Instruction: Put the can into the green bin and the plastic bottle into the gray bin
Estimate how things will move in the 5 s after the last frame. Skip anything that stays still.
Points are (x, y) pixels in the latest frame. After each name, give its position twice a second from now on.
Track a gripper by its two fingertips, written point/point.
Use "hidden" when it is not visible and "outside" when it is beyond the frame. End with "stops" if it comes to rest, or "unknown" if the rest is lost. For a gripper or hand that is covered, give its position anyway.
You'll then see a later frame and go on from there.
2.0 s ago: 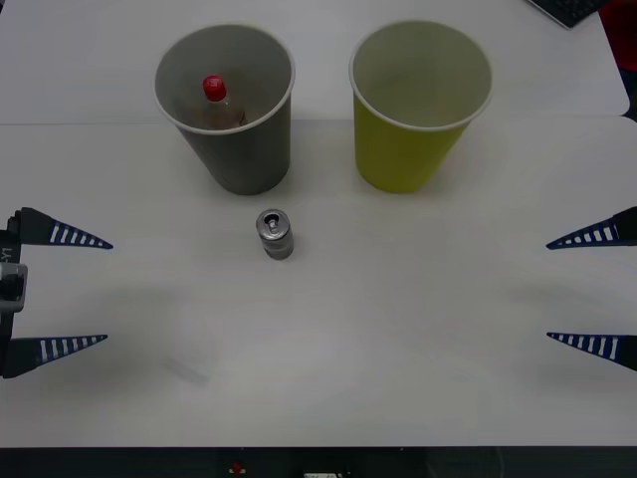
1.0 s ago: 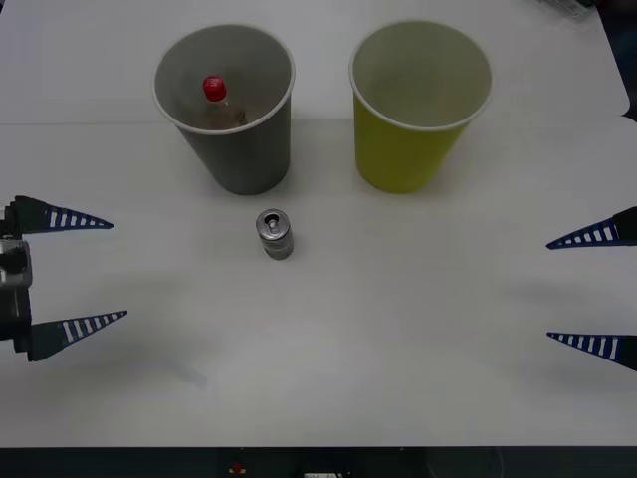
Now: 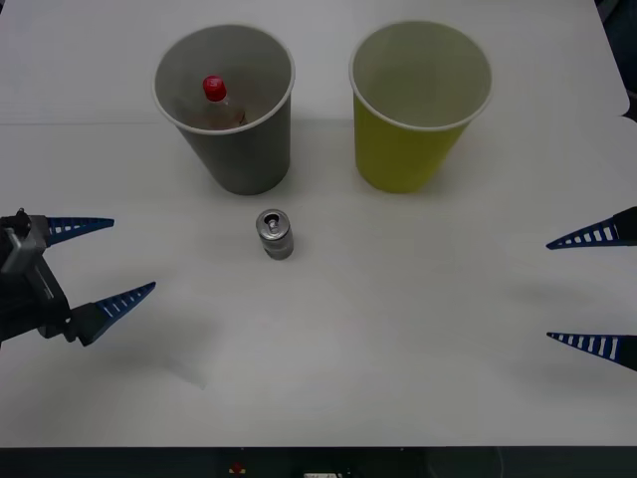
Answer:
robot's left gripper: (149, 285)/(111, 228) (154, 286)/(114, 232) (164, 292)/(125, 241) (181, 293)/(142, 245) (194, 285)/(156, 243) (219, 277)/(176, 240) (246, 273)/(202, 239) (274, 265)/(231, 232) (298, 253)/(255, 221) (310, 248)/(266, 217) (301, 239)/(278, 222)

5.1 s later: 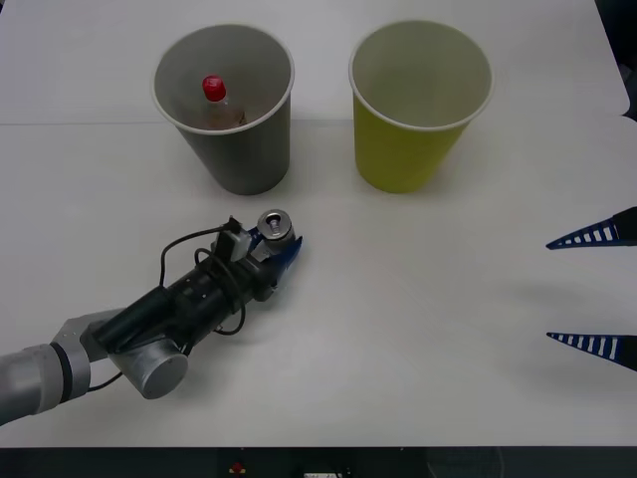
black and silver can: (277, 235) (275, 235) (258, 232) (237, 227) (211, 220) (201, 200) (216, 180) (251, 152) (302, 100) (351, 67) (399, 37)
robot's left gripper: (297, 235)/(283, 225) (288, 231)/(285, 229) (273, 228)/(269, 225) (253, 225)/(250, 222) (226, 219)/(224, 216) (217, 202)/(215, 199) (231, 187)/(229, 183) (269, 162)/(267, 158) (318, 108)/(314, 104) (366, 70)/(363, 66) (408, 37)/(404, 34)

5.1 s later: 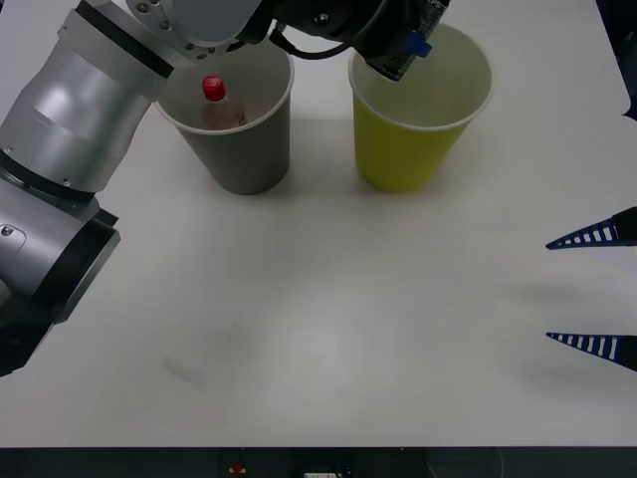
black and silver can: (412, 29) (426, 27) (427, 36) (422, 84) (417, 126) stops
robot's left gripper: (415, 34)/(411, 30) (427, 35)/(423, 31) (430, 46)/(419, 36) (451, 68)/(403, 20) (411, 63)/(368, 12) (355, 79)/(319, 20) (285, 123)/(257, 54) (228, 181)/(211, 106) (189, 222)/(175, 142) (160, 276)/(154, 196) (146, 314)/(151, 232)

